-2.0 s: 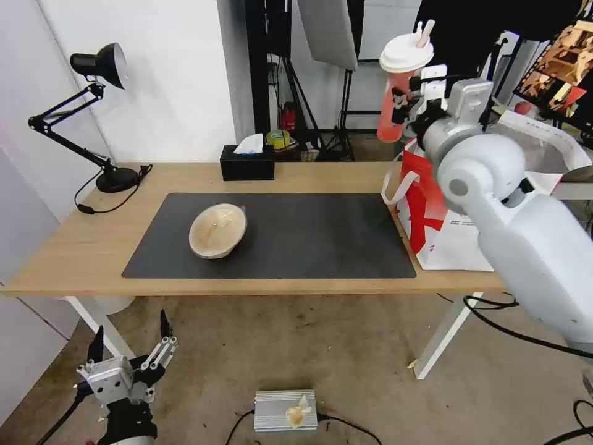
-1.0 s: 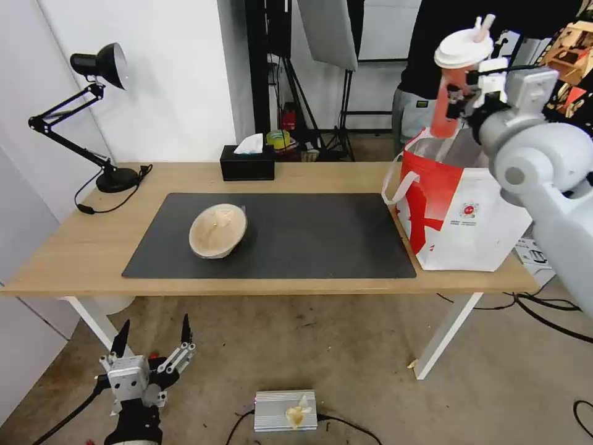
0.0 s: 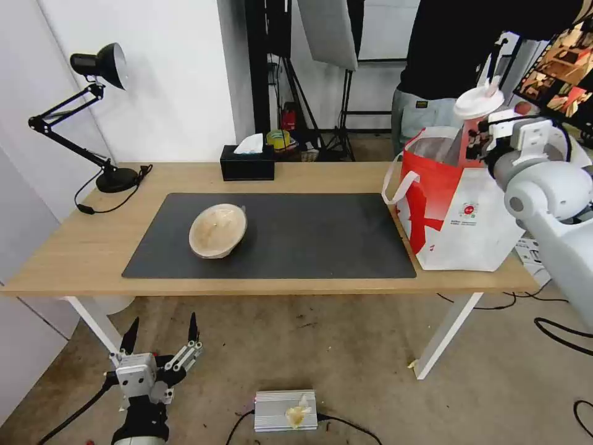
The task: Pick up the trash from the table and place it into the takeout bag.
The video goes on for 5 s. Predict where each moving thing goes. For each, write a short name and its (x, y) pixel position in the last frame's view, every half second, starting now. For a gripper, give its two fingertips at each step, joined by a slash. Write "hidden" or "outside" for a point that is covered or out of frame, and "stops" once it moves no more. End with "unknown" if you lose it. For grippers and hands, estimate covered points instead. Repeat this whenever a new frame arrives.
pink drink cup with white lid and straw: (476, 125) (464, 123) (461, 122) (461, 132) (462, 135) (459, 145) hidden hidden hidden hidden hidden
robot's left gripper: (136, 323)/(195, 316) (137, 322)/(195, 315) (132, 319)/(191, 311) (132, 318)/(192, 310) (132, 318)/(191, 310) (132, 318)/(191, 309) (132, 317)/(192, 308) (130, 315)/(191, 306) (128, 316)/(188, 306) (123, 314)/(184, 303) (116, 314)/(179, 301)
robot's right gripper: (473, 130)/(472, 130) (463, 124)/(462, 125) (459, 125)/(458, 126) (461, 137)/(460, 137) (463, 140)/(462, 140) (475, 130)/(460, 145) (496, 120)/(465, 154) (500, 110)/(467, 146) (505, 84)/(456, 110) (485, 105)/(430, 113) (478, 175)/(425, 169)

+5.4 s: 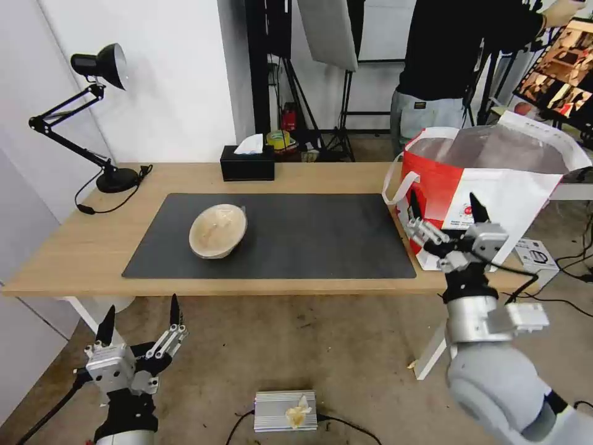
robot's left gripper: (112, 311)/(176, 298) (117, 310)/(179, 297) (121, 310)/(181, 298) (122, 313)/(182, 300) (119, 312)/(180, 299) (115, 309)/(176, 295) (141, 321)/(179, 294) (152, 292)/(179, 262) (160, 261)/(182, 229) (169, 254)/(191, 222) (164, 259)/(187, 226)
robot's right gripper: (469, 197)/(412, 195) (447, 237)/(391, 239) (425, 268)/(373, 274) (416, 290)/(365, 297) stops

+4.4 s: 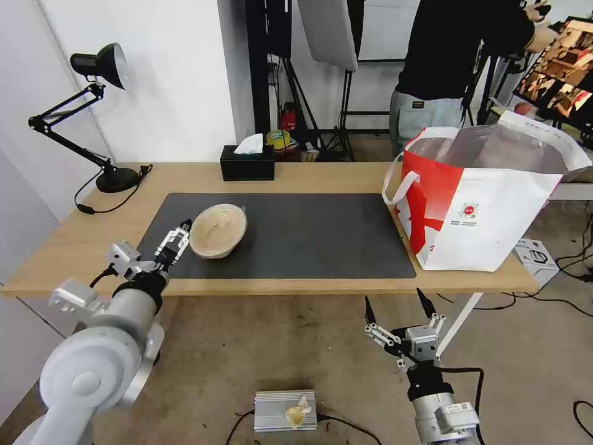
beige paper bowl: (218, 231) (218, 231) (218, 231) (218, 231) (218, 231) (218, 231) (218, 231) (218, 231) (220, 230) (222, 228) (228, 223)
robot's left gripper: (168, 253)/(190, 220) (163, 258)/(186, 225) (171, 260)/(192, 227) (177, 264)/(198, 232) (191, 266)/(212, 235) (197, 266)/(217, 235) (199, 261)/(218, 230) (201, 258)/(219, 228) (206, 255)/(224, 228) (207, 249)/(217, 233) (212, 238)/(212, 237)

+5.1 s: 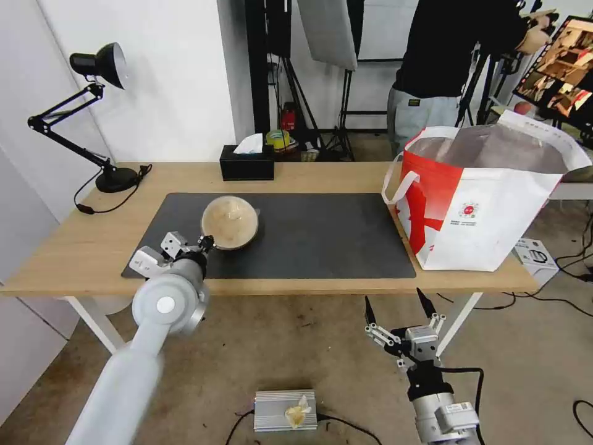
beige paper bowl: (230, 222) (242, 196) (254, 169) (290, 155) (334, 146) (371, 132) (393, 116) (415, 101) (430, 103) (441, 117) (452, 132)
robot's left gripper: (212, 237)/(212, 237) (205, 221)/(205, 221) (217, 190)/(217, 190) (267, 169)/(267, 169) (314, 157)/(314, 157) (350, 141)/(350, 141) (373, 115)/(373, 114) (386, 106)/(386, 106) (414, 113)/(414, 113) (429, 125)/(429, 125) (426, 136)/(427, 136)

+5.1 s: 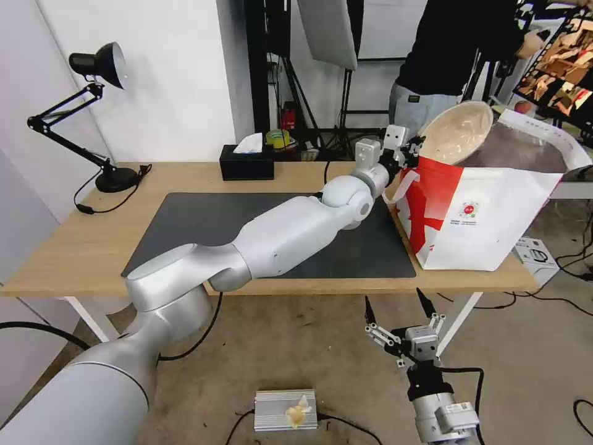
beige paper bowl: (454, 134) (445, 129) (446, 152) stops
robot's left gripper: (426, 136)/(426, 136) (418, 132)/(420, 132) (414, 126)/(439, 130) (411, 121)/(456, 128) (393, 94)/(439, 107) (322, 86)/(370, 95) (235, 125)/(283, 130) (182, 185)/(233, 189) (127, 230)/(189, 230) (108, 270)/(176, 265) (128, 291)/(192, 286)

